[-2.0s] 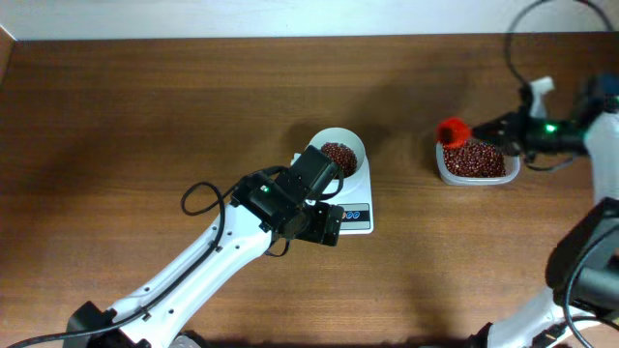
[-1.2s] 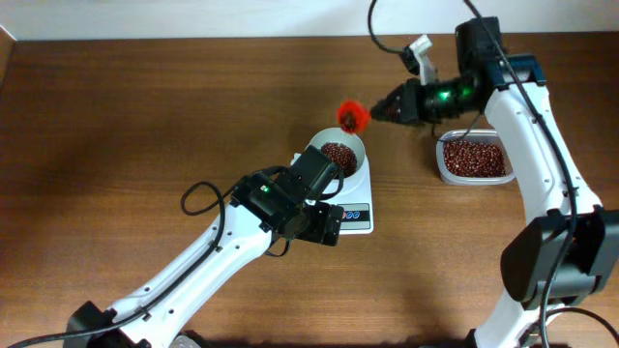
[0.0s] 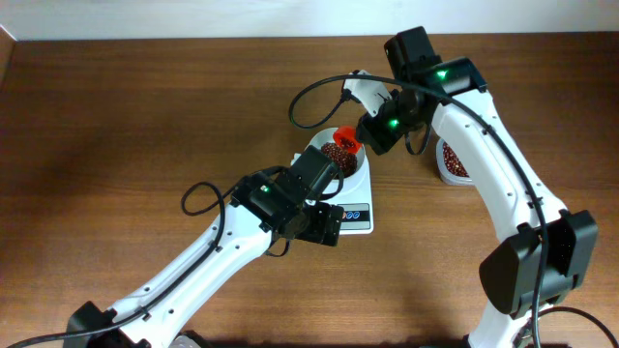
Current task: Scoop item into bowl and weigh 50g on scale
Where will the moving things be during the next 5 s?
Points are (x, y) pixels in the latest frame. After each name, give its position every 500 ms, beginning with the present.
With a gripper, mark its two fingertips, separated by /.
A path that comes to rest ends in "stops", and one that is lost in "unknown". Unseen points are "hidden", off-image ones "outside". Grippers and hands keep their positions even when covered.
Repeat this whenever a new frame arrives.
red scoop: (350, 138) (361, 129) (374, 119) (471, 122) (504, 149) (493, 144) (416, 140) (343, 137) (343, 141) (343, 146) (342, 155)
robot's right gripper: (359, 137)/(359, 137) (358, 136)/(358, 136) (383, 119)/(383, 119) (488, 123)/(488, 123) (504, 141)/(504, 141) (482, 130)/(482, 130) (370, 128)/(370, 127) (356, 136)/(356, 136) (354, 141)/(355, 141) (354, 146)/(354, 145) (355, 158)/(355, 158)

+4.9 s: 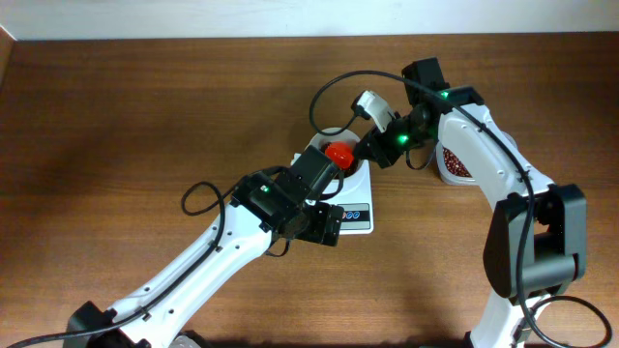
red scoop: (343, 154) (339, 158) (343, 148) (340, 129) (354, 128) (352, 142) (349, 151) (347, 147) (345, 144) (346, 143) (346, 149)
robot's right gripper: (355, 154)/(355, 154) (349, 158)/(349, 158) (359, 145)/(359, 145) (358, 127)/(358, 127) (369, 126)/(369, 126) (359, 139)/(359, 139) (357, 150)/(357, 150) (345, 157)/(345, 157) (360, 140)/(360, 140) (366, 138)/(366, 138) (357, 144)/(357, 144)

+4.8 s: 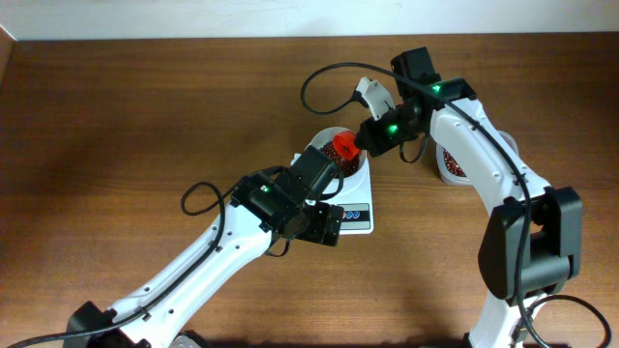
red scoop: (349, 144) (341, 156) (339, 157) (342, 150) (342, 148) (341, 148) (339, 144) (348, 140) (350, 136) (346, 138) (343, 139)
robot's right gripper: (359, 143)/(359, 143) (349, 159)/(349, 159) (352, 156)/(352, 156) (358, 145)/(358, 145) (356, 144)/(356, 144) (355, 142)/(355, 142) (354, 137)/(355, 137) (359, 134)/(359, 134) (358, 138)/(358, 138) (350, 137)/(350, 137) (350, 136)/(350, 136)

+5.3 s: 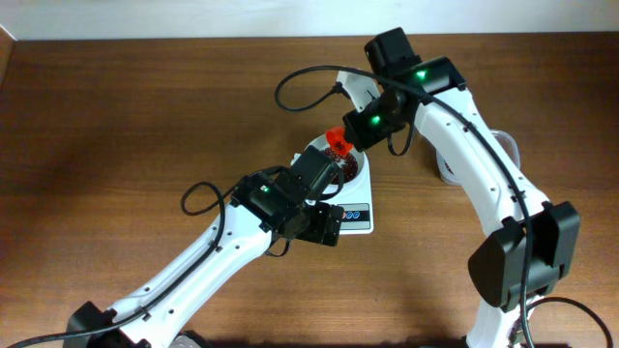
red scoop: (341, 139) (347, 132) (346, 132) (413, 109) (483, 123) (487, 146) (480, 154) stops
robot's right gripper: (349, 137)/(349, 137) (358, 128)/(358, 128) (357, 128)/(358, 128) (423, 105)/(423, 105) (506, 128)/(506, 128) (485, 138)/(485, 138) (463, 145)/(494, 145) (471, 103)/(512, 106) (509, 105)/(556, 114) stops

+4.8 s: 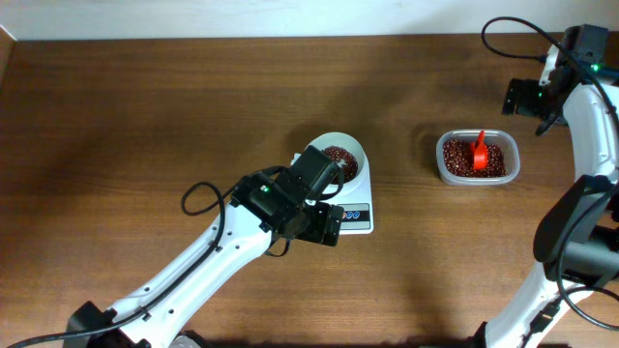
robot's left gripper: (285, 218)/(333, 228) (285, 218)/(333, 228) (279, 225)/(327, 235) (254, 180)/(309, 186) (165, 219)/(221, 220) (200, 201)/(241, 210) (174, 213)/(227, 211) (160, 215)/(214, 210) stops
robot's right gripper: (509, 105)/(556, 114) (509, 105)/(556, 114) (509, 105)/(556, 114) (509, 105)/(556, 114) (509, 105)/(556, 114) (509, 105)/(556, 114) (509, 105)/(556, 114) (509, 105)/(556, 114) (509, 105)/(556, 114) (523, 89)/(573, 99) (588, 38)/outside

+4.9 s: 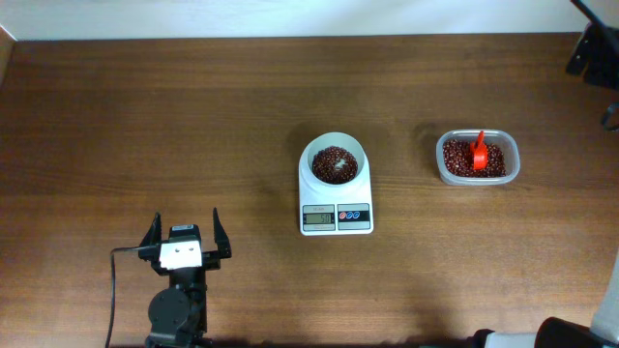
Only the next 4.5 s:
robot's right gripper: (588, 37)/outside (540, 41)/(603, 49) (479, 126)/(530, 127) (444, 200)/(489, 197) (442, 225)/(488, 222) (453, 211)/(507, 208) (447, 212)/(500, 206) (466, 209)/(520, 210) stops

